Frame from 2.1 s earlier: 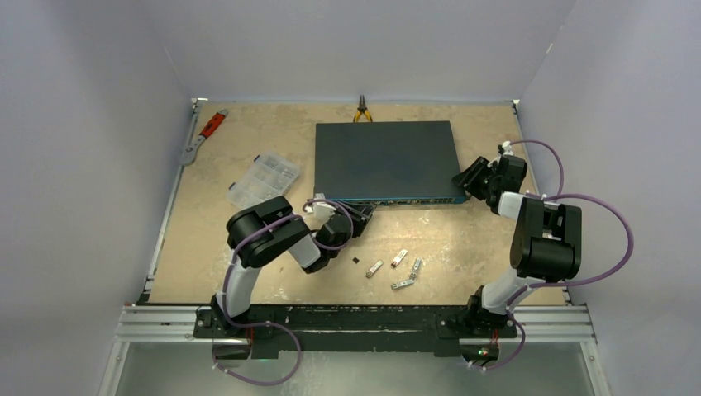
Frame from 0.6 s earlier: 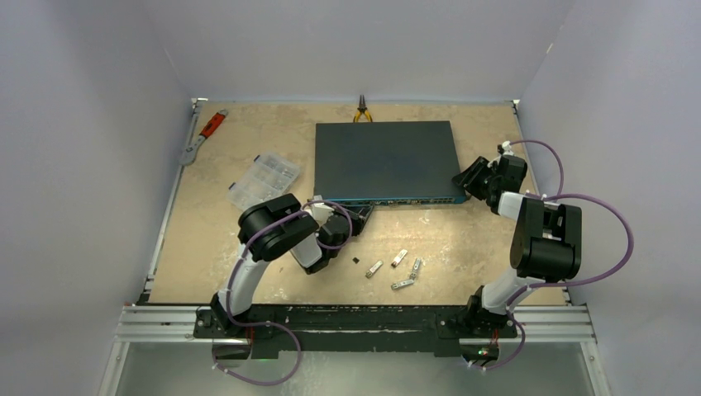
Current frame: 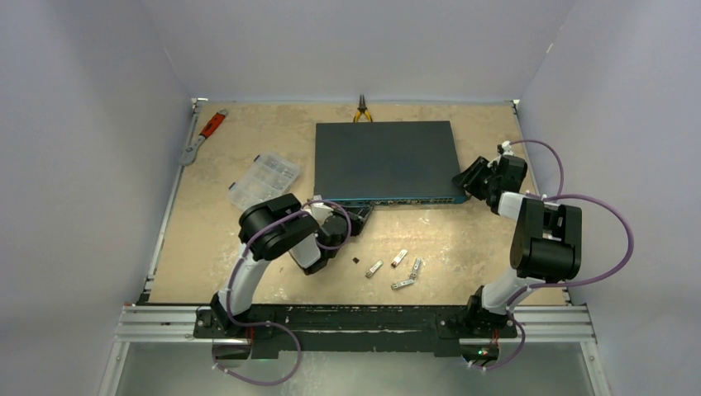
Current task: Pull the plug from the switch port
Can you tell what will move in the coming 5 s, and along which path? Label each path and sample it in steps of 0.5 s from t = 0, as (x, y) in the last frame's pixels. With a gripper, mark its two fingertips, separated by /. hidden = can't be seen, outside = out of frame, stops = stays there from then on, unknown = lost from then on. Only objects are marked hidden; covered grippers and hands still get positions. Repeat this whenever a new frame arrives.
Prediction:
robot's left gripper: (370, 207)/(370, 206) (361, 214)/(361, 213) (342, 200)/(350, 197) (303, 203)/(329, 196) (319, 207)/(343, 200) (318, 212)/(342, 205) (318, 214)/(342, 207) stops
robot's right gripper: (453, 178)/(462, 184) (454, 181)/(463, 186) (436, 184)/(449, 189) (413, 205)/(428, 208) (413, 205)/(425, 207) (411, 197)/(420, 198) stops

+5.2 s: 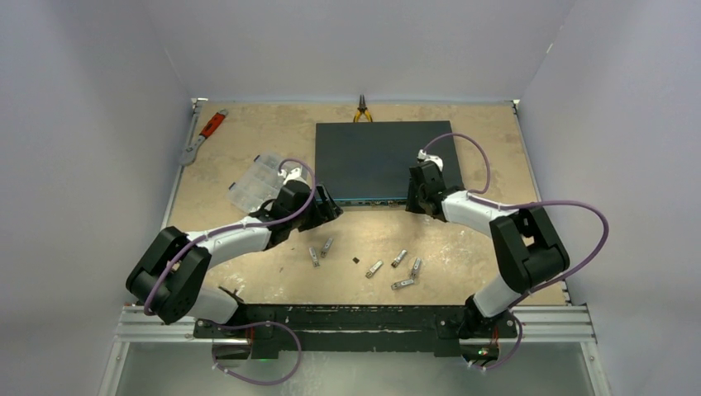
robot's right gripper: (410, 203)/(418, 204) (410, 200)/(419, 201) (388, 201)/(397, 202) (385, 211)/(396, 219) (390, 204)/(397, 213) (387, 201)/(391, 208) (387, 200)/(390, 205) (387, 200)/(387, 200) (389, 203)/(389, 203) (397, 213)/(397, 213) (395, 195)/(404, 198)

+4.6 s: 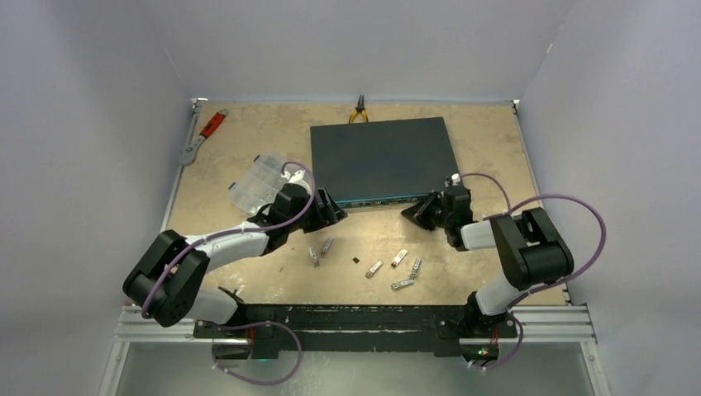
robot's right gripper: (403, 210)/(403, 211) (392, 196)/(404, 199) (384, 202)/(398, 204) (390, 203)/(395, 204) (394, 202)/(394, 202) (400, 205)/(409, 209) (383, 214)/(389, 223) (388, 203)/(392, 212) (392, 198)/(394, 205) (395, 196)/(397, 203) (397, 194)/(397, 196)

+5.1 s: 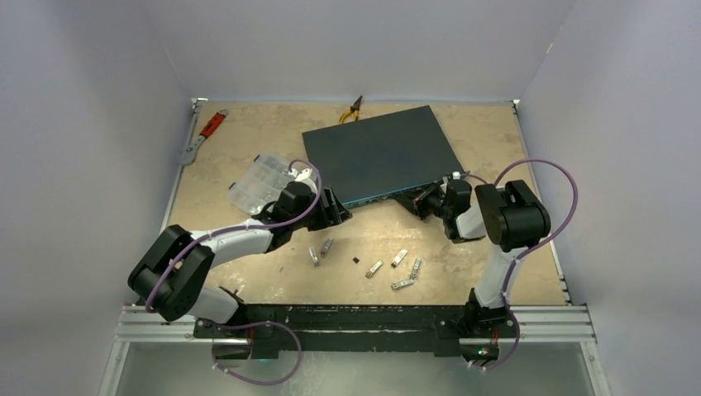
robot's right gripper: (397, 195)/(397, 195) (399, 198)/(399, 198) (407, 195)/(409, 199) (392, 194)/(395, 201) (392, 197)/(393, 198) (396, 203)/(396, 203) (395, 193)/(399, 201) (391, 195)/(401, 203) (379, 190)/(391, 193) (379, 192)/(389, 193) (399, 185)/(409, 187)

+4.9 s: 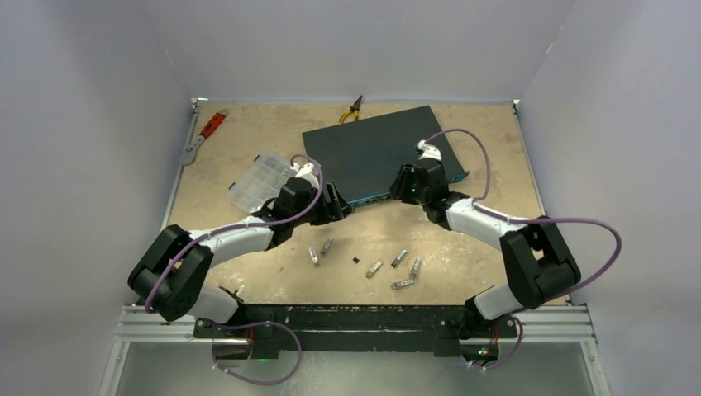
robot's left gripper: (334, 214)/(352, 210) (334, 214)/(352, 211) (335, 214)/(353, 210) (336, 214)/(354, 210) (336, 214)/(354, 210) (336, 214)/(354, 210) (336, 214)/(354, 210) (336, 212)/(354, 208) (305, 193)/(328, 186) (223, 199)/(253, 184) (226, 204)/(258, 196)
robot's right gripper: (392, 187)/(403, 189) (431, 198)/(437, 203) (424, 193)/(426, 197) (424, 188)/(426, 192) (423, 188)/(423, 188) (424, 188)/(424, 188) (426, 198)/(426, 198) (413, 190)/(418, 193) (401, 185)/(424, 191) (451, 167)/(477, 182) (465, 171)/(493, 184)

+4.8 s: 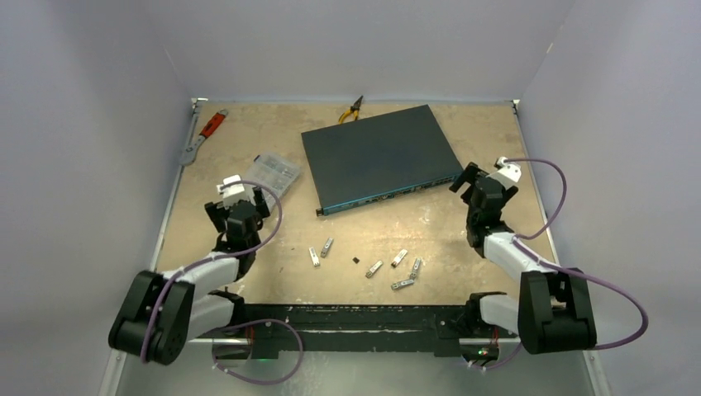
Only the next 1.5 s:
robot's left gripper: (221, 209)/(253, 198) (233, 188)/(266, 186) stops
robot's right gripper: (462, 175)/(489, 189) (459, 169)/(489, 177) (450, 167)/(481, 169) (450, 166)/(481, 168)

